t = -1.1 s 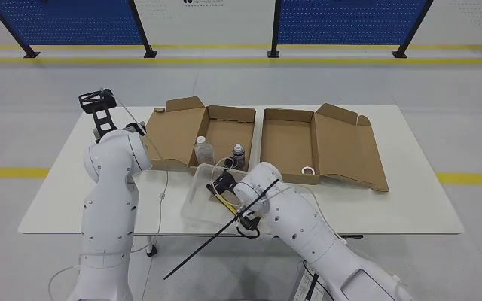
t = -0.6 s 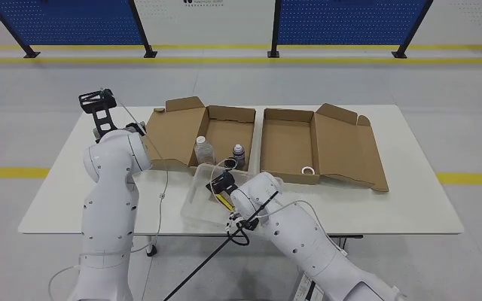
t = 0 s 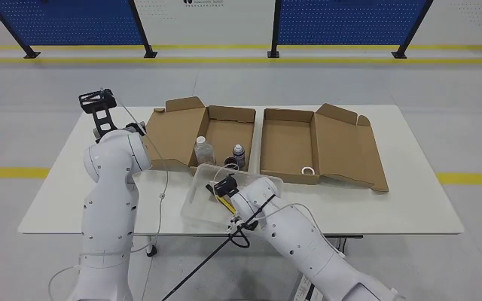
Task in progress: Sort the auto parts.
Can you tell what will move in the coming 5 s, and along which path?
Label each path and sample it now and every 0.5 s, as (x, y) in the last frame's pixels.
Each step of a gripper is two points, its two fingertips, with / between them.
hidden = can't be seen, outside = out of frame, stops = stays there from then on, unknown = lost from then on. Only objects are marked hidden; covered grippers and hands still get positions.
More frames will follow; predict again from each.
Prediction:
yellow and black caliper: (230, 206) (230, 206) (231, 206) (231, 205) (229, 197) (225, 188) (220, 182) (213, 174) (214, 168) (216, 163) (227, 150)
robot's right gripper: (237, 222)/(252, 211) (235, 223)/(251, 210) (236, 224)/(251, 213) (238, 221)/(246, 216) (235, 215)/(243, 209) (234, 208)/(242, 203) (224, 201)/(232, 197) (214, 195)/(220, 192) (214, 190)/(219, 188) (214, 190)/(218, 188) (222, 176)/(227, 175)

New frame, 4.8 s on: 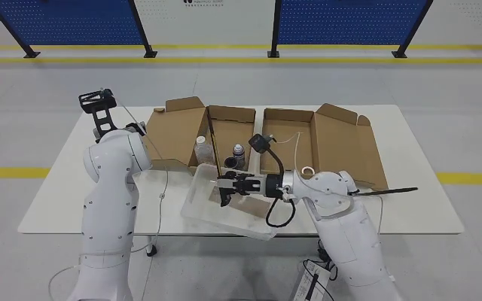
yellow and black caliper: (218, 161) (240, 135) (277, 117) (291, 128) (288, 138) (284, 147) (283, 150) stops
robot's right gripper: (218, 184)/(222, 183) (237, 155)/(243, 155) (270, 132)/(277, 135) (283, 139)/(291, 142) (279, 148)/(287, 151) (278, 155)/(287, 157) (275, 156)/(290, 158) (269, 135)/(286, 140) (279, 128)/(291, 137) (285, 135)/(302, 152) (285, 134)/(305, 154)

